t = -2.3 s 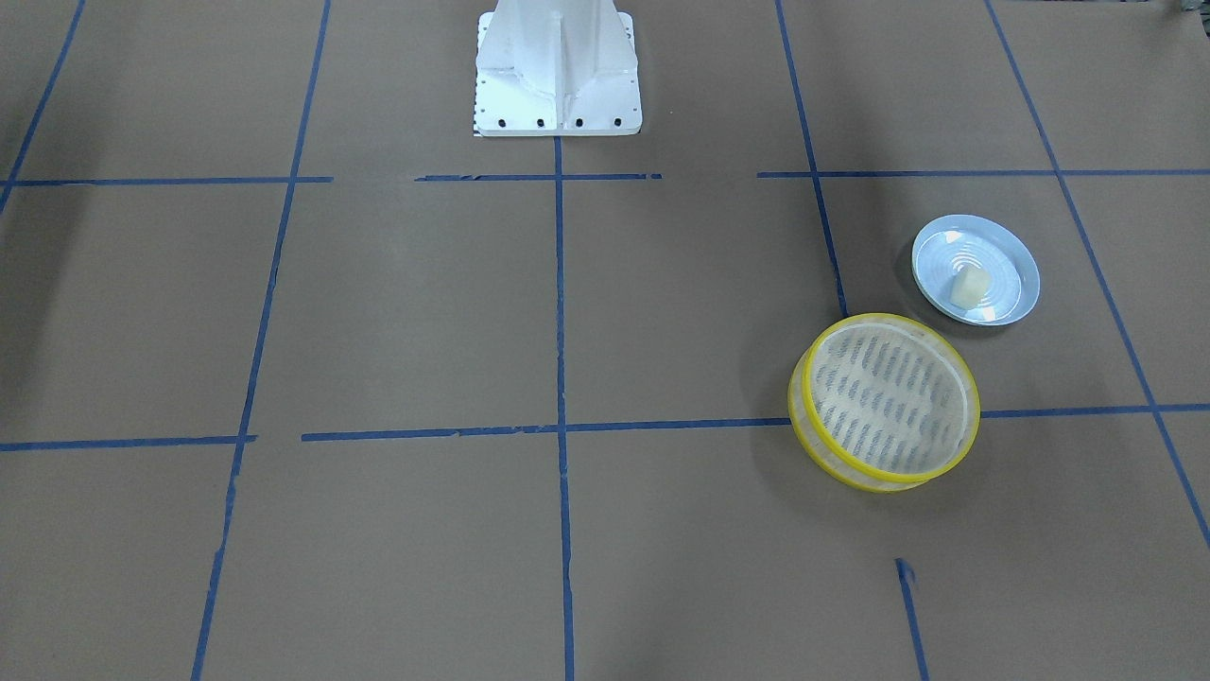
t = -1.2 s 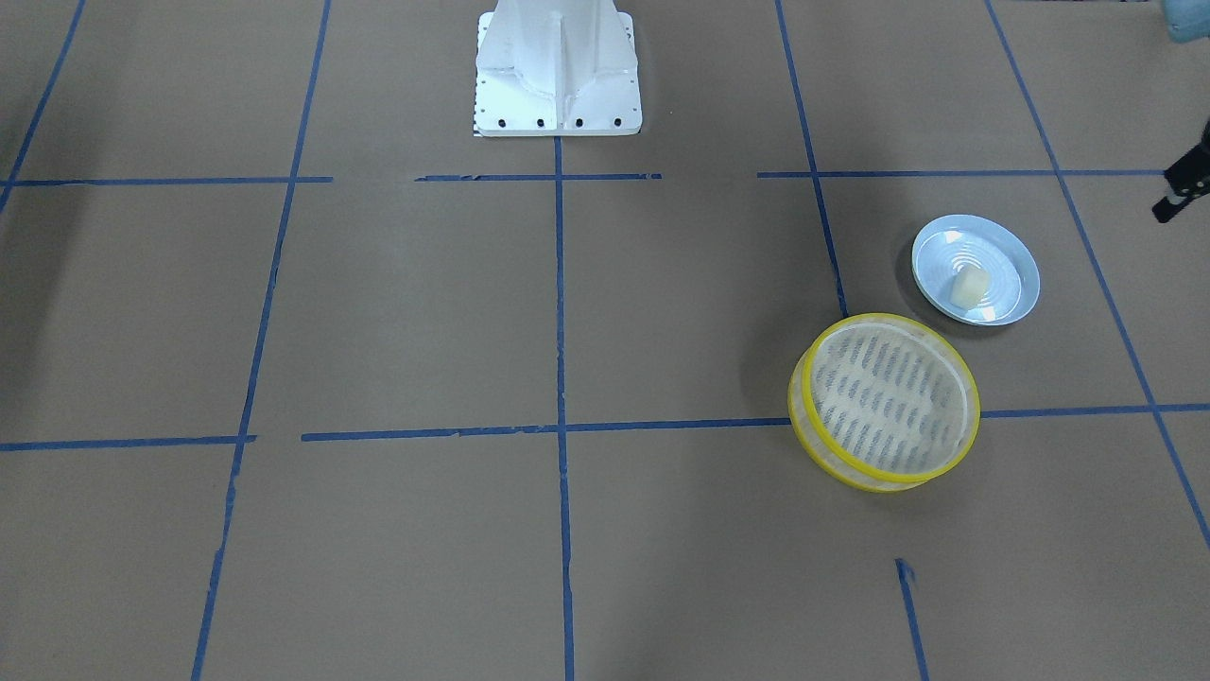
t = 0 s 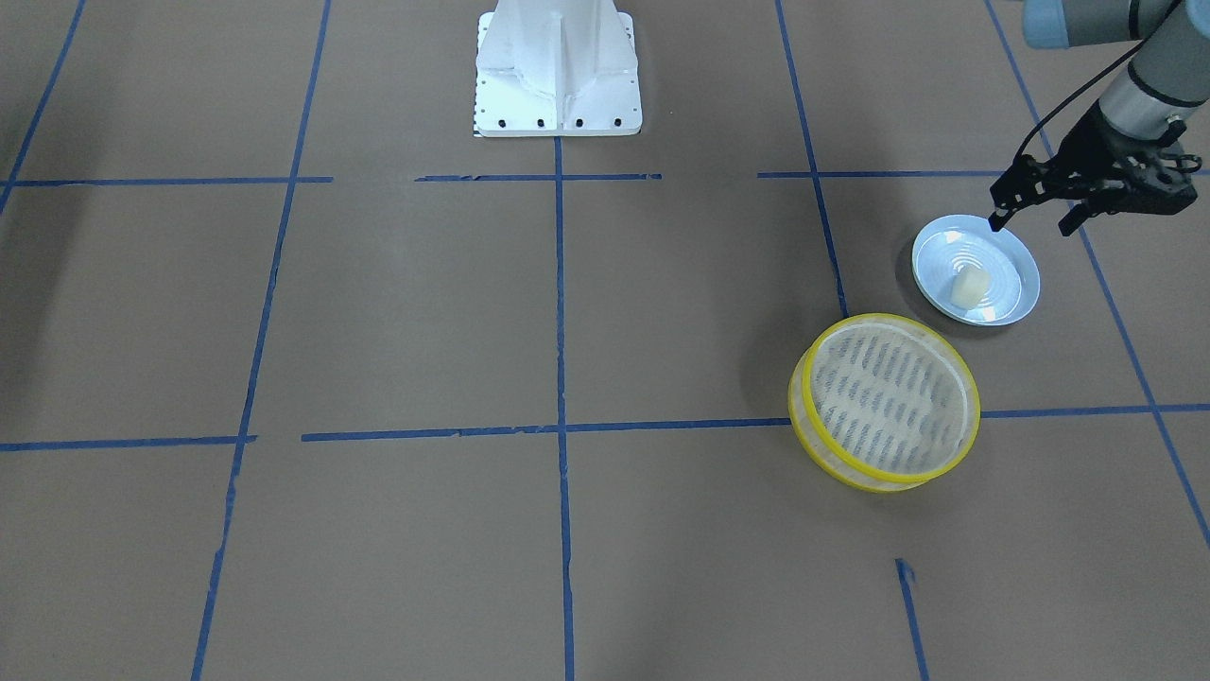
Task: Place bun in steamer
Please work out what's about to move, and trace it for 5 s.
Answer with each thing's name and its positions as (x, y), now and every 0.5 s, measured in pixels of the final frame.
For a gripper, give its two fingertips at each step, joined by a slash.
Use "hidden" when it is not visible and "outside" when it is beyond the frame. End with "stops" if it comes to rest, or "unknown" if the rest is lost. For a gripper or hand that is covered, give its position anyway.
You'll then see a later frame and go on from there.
small white bun: (970, 286) (970, 286) (970, 286) (970, 286) (970, 286) (970, 286) (970, 286) (970, 286) (970, 286) (970, 289) (997, 285)
robot's left gripper: (1060, 231)/(995, 226) (1005, 279)/(942, 275) (1007, 284)/(944, 276) (1017, 285)/(955, 276) (1015, 286)/(953, 277) (1014, 286)/(953, 277) (1008, 284)/(948, 274) (1003, 289)/(945, 279) (985, 290)/(951, 284) (972, 288)/(958, 286) (967, 274)/(954, 271)

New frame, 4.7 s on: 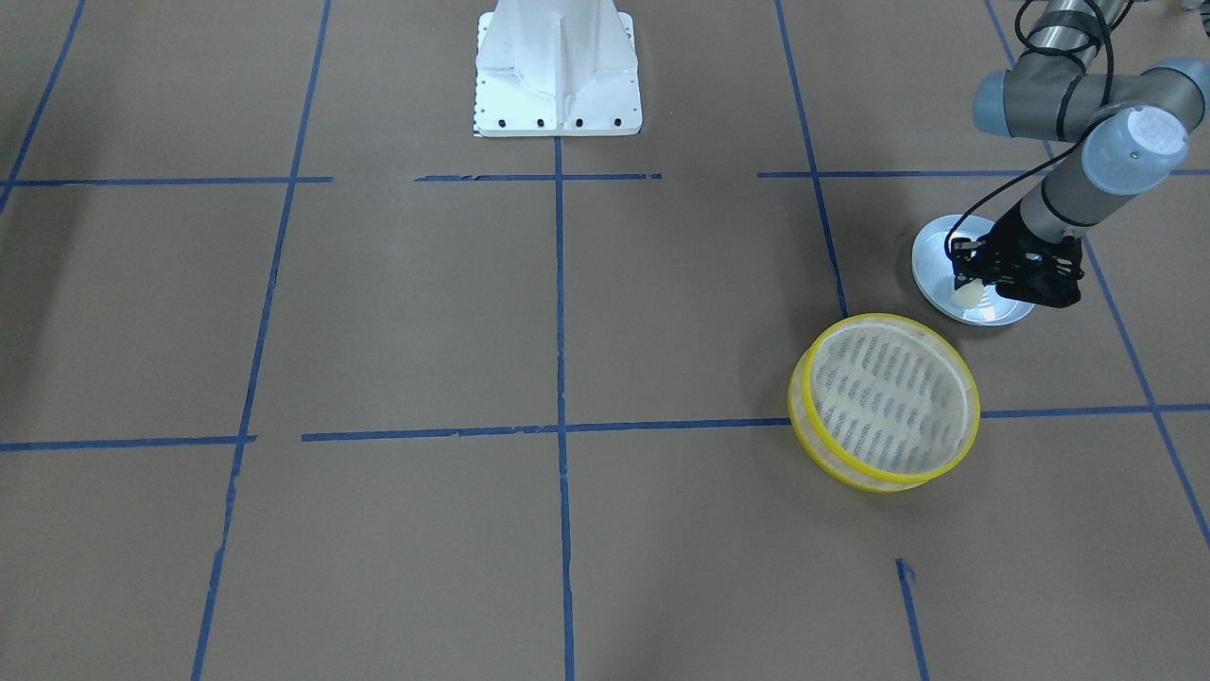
small white bun: (970, 289) (1012, 283) (1055, 277) (1062, 285) (959, 338) (894, 368) (879, 383) stops
robot's left gripper: (970, 287)/(958, 284) (974, 264)/(961, 261) (1061, 251)/(1043, 247) (1079, 270)/(1059, 268) (966, 322)/(948, 320) (886, 364)/(871, 361) (882, 376)/(868, 374) (889, 384)/(871, 382) (906, 388)/(862, 382) (943, 375)/(873, 362) (1096, 327)/(1014, 305)

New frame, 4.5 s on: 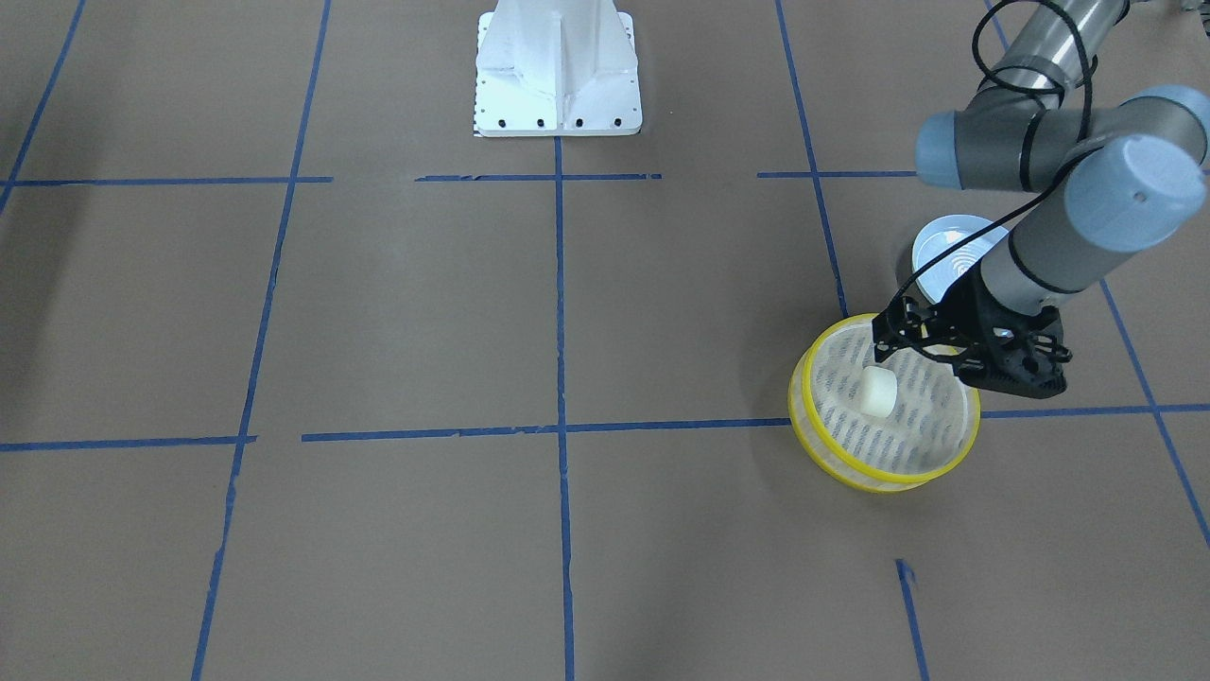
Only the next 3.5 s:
robot's left gripper: (950, 371)/(879, 358) (1119, 323)/(1035, 301) outside outside outside outside stops

